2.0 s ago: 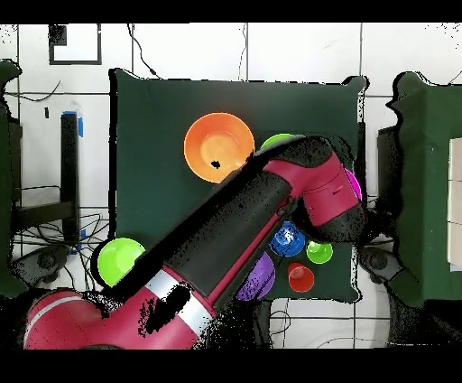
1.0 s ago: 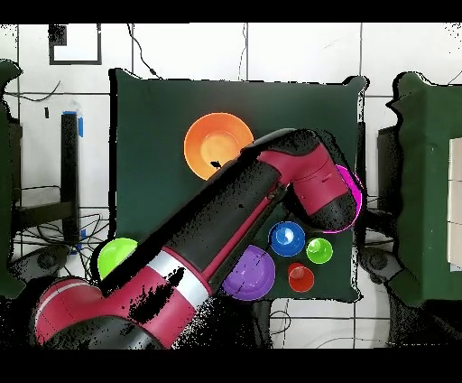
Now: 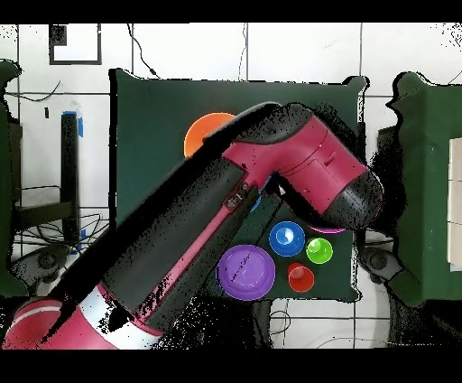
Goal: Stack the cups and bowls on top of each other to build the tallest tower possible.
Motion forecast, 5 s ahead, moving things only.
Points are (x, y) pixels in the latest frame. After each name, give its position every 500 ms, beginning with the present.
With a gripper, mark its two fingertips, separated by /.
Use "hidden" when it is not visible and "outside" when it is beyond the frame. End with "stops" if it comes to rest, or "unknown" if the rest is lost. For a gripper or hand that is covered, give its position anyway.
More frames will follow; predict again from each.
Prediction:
robot gripper: (291, 175)/(304, 195) (301, 168)/(314, 188) (301, 167)/(314, 187) (298, 167)/(310, 186) (294, 168)/(305, 186) (291, 170)/(303, 187) (289, 172)/(300, 189) (291, 176)/(301, 192) (293, 179)/(303, 195) (295, 183)/(304, 199) (296, 195)/(304, 212)

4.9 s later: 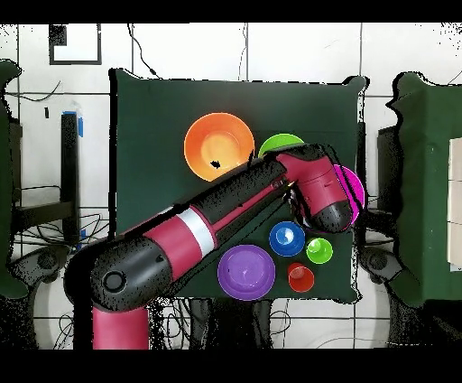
pink bowl: (331, 198) (331, 197) (331, 197) (331, 197) (331, 198) (330, 200) (329, 203) (328, 204) (325, 205) stops
robot gripper: (296, 192)/(304, 209) (298, 205)/(305, 223) (302, 210)/(309, 227) (304, 211)/(310, 228) (302, 212)/(308, 230) (300, 213)/(306, 231) (298, 213)/(304, 231) (297, 212)/(304, 229) (298, 210)/(305, 227) (299, 207)/(307, 224) (302, 204)/(310, 221)

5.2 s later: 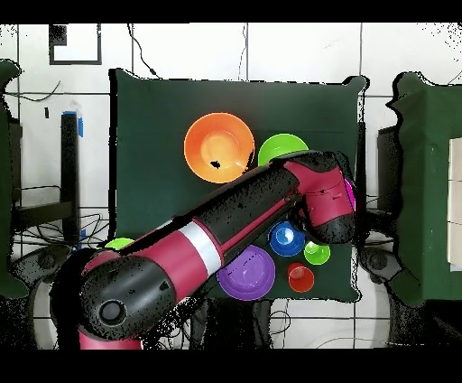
robot gripper: (303, 202)/(311, 220) (305, 201)/(313, 219) (303, 200)/(311, 218) (298, 199)/(306, 216) (291, 198)/(300, 215) (290, 198)/(299, 215) (291, 199)/(299, 216) (296, 201)/(304, 219) (308, 205)/(317, 223) (322, 208)/(331, 226) (322, 208)/(330, 226)

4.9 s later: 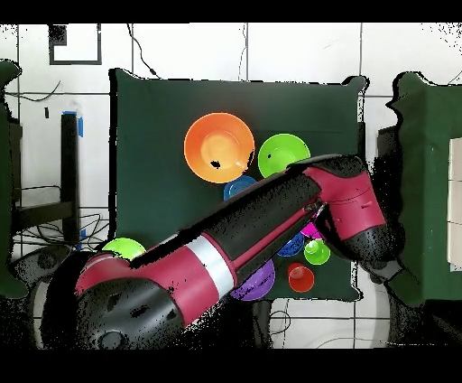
robot gripper: (323, 209)/(332, 227) (319, 208)/(327, 225) (316, 207)/(324, 224) (316, 205)/(324, 222) (318, 203)/(325, 220) (318, 202)/(325, 219) (318, 202)/(325, 219) (318, 202)/(325, 219) (319, 205)/(325, 222) (319, 210)/(324, 227) (318, 213)/(323, 231)

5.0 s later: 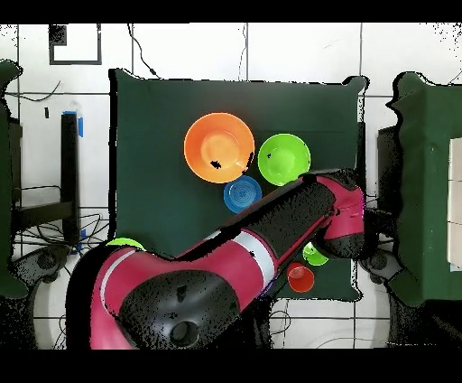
robot gripper: (318, 213)/(323, 231) (313, 217)/(317, 234) (297, 221)/(300, 239) (293, 222)/(296, 240) (300, 225)/(302, 243) (303, 226)/(304, 244) (299, 225)/(300, 242) (290, 225)/(292, 242) (283, 226)/(286, 244) (287, 228)/(289, 246) (287, 228)/(290, 246)

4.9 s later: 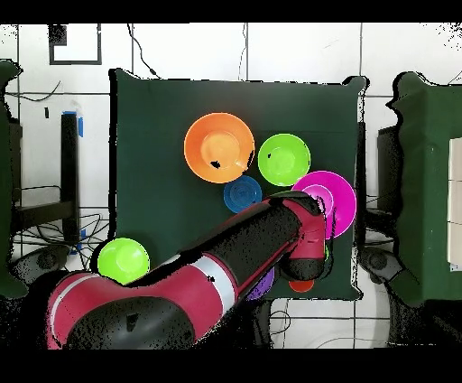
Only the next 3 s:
robot gripper: (288, 228)/(290, 246) (285, 228)/(287, 245) (286, 228)/(287, 246) (289, 230)/(290, 247) (292, 231)/(292, 249) (296, 232)/(296, 249) (298, 232)/(298, 249)

